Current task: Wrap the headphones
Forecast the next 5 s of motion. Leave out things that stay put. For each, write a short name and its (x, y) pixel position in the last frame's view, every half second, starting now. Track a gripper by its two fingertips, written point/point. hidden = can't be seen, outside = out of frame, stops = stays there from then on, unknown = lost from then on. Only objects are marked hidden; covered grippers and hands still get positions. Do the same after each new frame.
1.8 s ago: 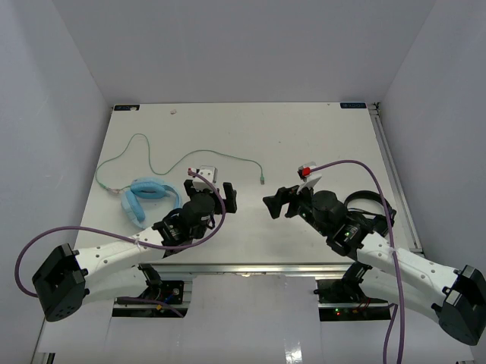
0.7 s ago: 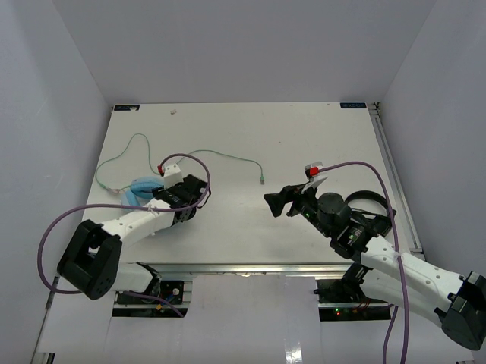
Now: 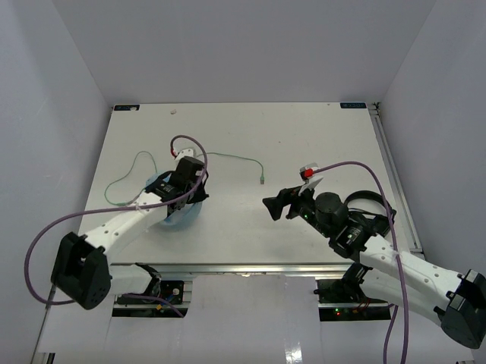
light blue headphones: (173, 199) (214, 194) (232, 195) (232, 201) (231, 206) (231, 212) (236, 215) (245, 203) (254, 193) stops
green headphone cable: (175, 170) (212, 162) (231, 158) (230, 159) (230, 160) (230, 162) (230, 163) (234, 169) (238, 174) stops
robot's left gripper: (201, 193)/(202, 193) (237, 187)/(238, 187) (238, 203)/(238, 204) (239, 207)/(239, 207) (237, 210)/(237, 211) (235, 218)/(235, 219) (235, 215)/(234, 216) (223, 170)/(236, 174) (201, 171)/(220, 173) (219, 180)/(241, 185) (227, 172)/(245, 177)
robot's right gripper: (264, 199)/(283, 190) (271, 194)/(290, 177) (266, 200)/(283, 181) (261, 199)/(277, 175) (249, 203)/(262, 175) (236, 202)/(247, 174) (235, 193)/(241, 180) (253, 178)/(264, 170) (274, 190)/(286, 186) stops

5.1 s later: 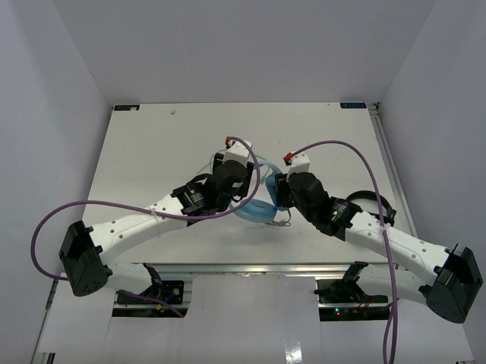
light blue headphones: (257, 193) (258, 198) (240, 182) (219, 178) (215, 180) (216, 173) (214, 168) (209, 167) (207, 167) (204, 168) (218, 185)
green headphone cable: (240, 174) (240, 174) (236, 171) (246, 206) (259, 230) (263, 229) (262, 228) (258, 224) stops
robot's left gripper: (228, 172)/(244, 177) (232, 182)/(235, 183) (210, 184)/(213, 185) (172, 159)/(176, 159) (183, 165)/(186, 166) (179, 164)/(183, 164) (174, 163)/(178, 162) stops
robot's right gripper: (275, 189)/(287, 186) (275, 193)/(287, 189) (265, 179)/(288, 166) (268, 194)/(285, 166) (256, 224)/(263, 190) (263, 211)/(276, 182) (265, 212)/(279, 184) (264, 222)/(275, 194) (261, 223)/(269, 199) (259, 230)/(263, 213) (256, 230)/(258, 217)

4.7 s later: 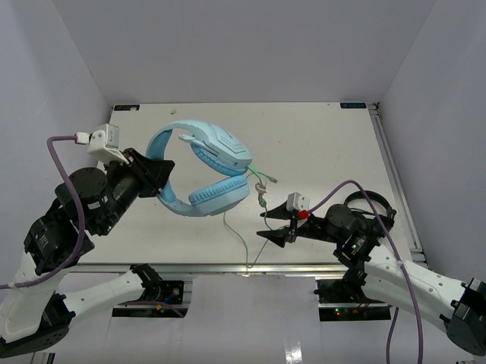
light blue headphones: (204, 168) (226, 193) (248, 218) (259, 236) (255, 226) (244, 210) (238, 201) (231, 191) (226, 179) (223, 172) (217, 170)
green headphone cable: (254, 223) (258, 227) (261, 231) (261, 217) (267, 204) (268, 204) (262, 202) (250, 195) (242, 189) (235, 183) (229, 178)
robot's left gripper: (170, 161)/(173, 161) (187, 169)/(190, 169) (239, 191)/(241, 192) (252, 212)/(253, 214) (226, 205)/(228, 206) (204, 194)/(207, 195) (196, 194)/(200, 195) (192, 190)/(195, 190) (187, 183)/(190, 182) (185, 179)/(188, 178) (184, 179)/(187, 177)
robot's right gripper: (256, 232)/(260, 215) (254, 227)/(254, 225) (247, 214)/(247, 214) (245, 186)/(245, 186) (267, 163)/(267, 163) (263, 183)/(263, 183) (250, 201)/(250, 200) (237, 218)/(237, 216) (225, 228)/(225, 226) (218, 236)/(218, 234) (222, 241)/(223, 239)

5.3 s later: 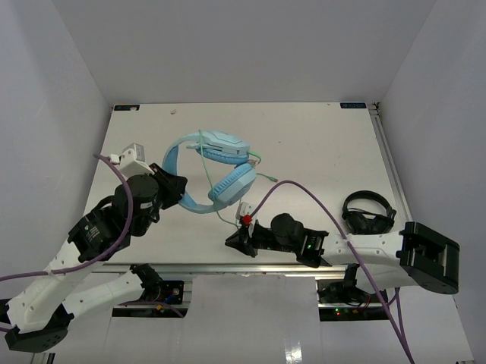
light blue headphones: (213, 171) (220, 190) (238, 223) (241, 221) (239, 208) (233, 201) (227, 191) (225, 180) (225, 171) stops
green headphone cable: (226, 179) (229, 192) (245, 215) (253, 210) (262, 210) (255, 209) (244, 202) (236, 195) (229, 184) (225, 174) (225, 174)
robot's left gripper: (182, 179)/(185, 178) (195, 189)/(198, 188) (214, 208)/(216, 209) (210, 206)/(213, 207) (201, 193)/(204, 194) (195, 191)/(198, 191) (189, 188)/(192, 188) (182, 180)/(185, 180) (186, 175)/(189, 174) stops
robot's right gripper: (225, 243)/(225, 241) (226, 236)/(226, 236) (246, 186)/(246, 186) (256, 172)/(256, 172) (258, 183)/(258, 183) (249, 191)/(249, 190) (228, 213)/(228, 212) (225, 230)/(225, 230) (223, 239)/(224, 236) (218, 244)/(219, 238) (212, 242)/(214, 234)

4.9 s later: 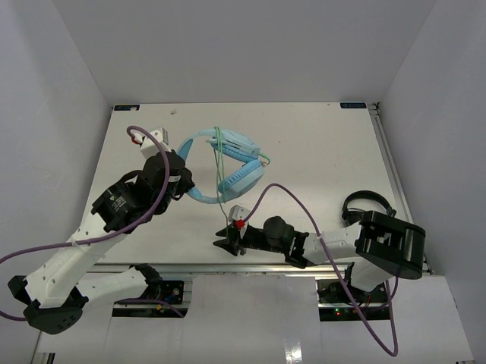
light blue headphones: (224, 166) (226, 175) (230, 195) (232, 201) (236, 195) (240, 197) (242, 197) (233, 199) (224, 202) (228, 201) (237, 184)
green headphone cable: (225, 173) (226, 180) (231, 197) (237, 200) (244, 192) (246, 191) (247, 190) (238, 195) (228, 202) (231, 201) (240, 188)
robot's left gripper: (186, 173)/(189, 172) (185, 173)/(188, 172) (199, 189)/(202, 189) (194, 184)/(197, 186) (196, 169)/(199, 170) (201, 168)/(204, 170) (208, 171)/(210, 173) (207, 171)/(210, 172) (190, 178)/(192, 180) (194, 181)/(196, 183) (203, 167)/(206, 168)
robot's right gripper: (212, 242)/(215, 234) (212, 240)/(212, 239) (238, 203)/(238, 203) (255, 183)/(255, 183) (259, 175)/(259, 175) (260, 171)/(260, 171) (261, 170)/(261, 170) (263, 170)/(264, 169) (266, 168)/(266, 168) (261, 183)/(268, 178) (280, 176)/(290, 170)

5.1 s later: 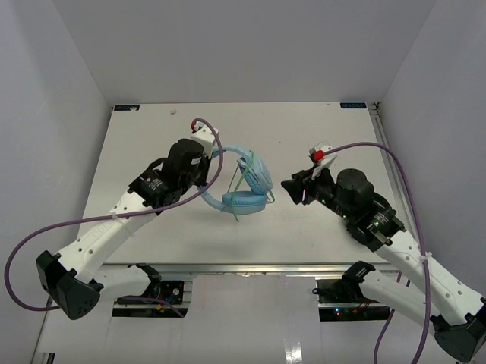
light blue headphones: (239, 180) (242, 157) (242, 156) (241, 158) (241, 158) (241, 158) (241, 158) (241, 157) (241, 159) (238, 161) (236, 177)
green headphone cable: (242, 185) (240, 170) (237, 167) (235, 170) (234, 168) (234, 169) (235, 169) (235, 169) (234, 170) (232, 171) (234, 182)
robot's left gripper: (203, 167)/(206, 168) (205, 146)/(208, 147) (205, 146)/(208, 146) (205, 147)/(208, 148) (206, 148)/(209, 148) (206, 148)/(209, 148) (206, 147)/(209, 148) (206, 147)/(209, 147) (206, 148)/(209, 148) (204, 148)/(207, 148) (209, 164)/(212, 166)
robot's right gripper: (281, 182)/(291, 175) (271, 212)/(278, 199) (261, 235)/(263, 221) (255, 240)/(256, 224) (244, 243)/(242, 227) (232, 241)/(229, 226) (230, 247)/(227, 233) (229, 250)/(226, 239) (230, 248)/(229, 243) (230, 245)/(229, 244) (246, 207)/(247, 205)

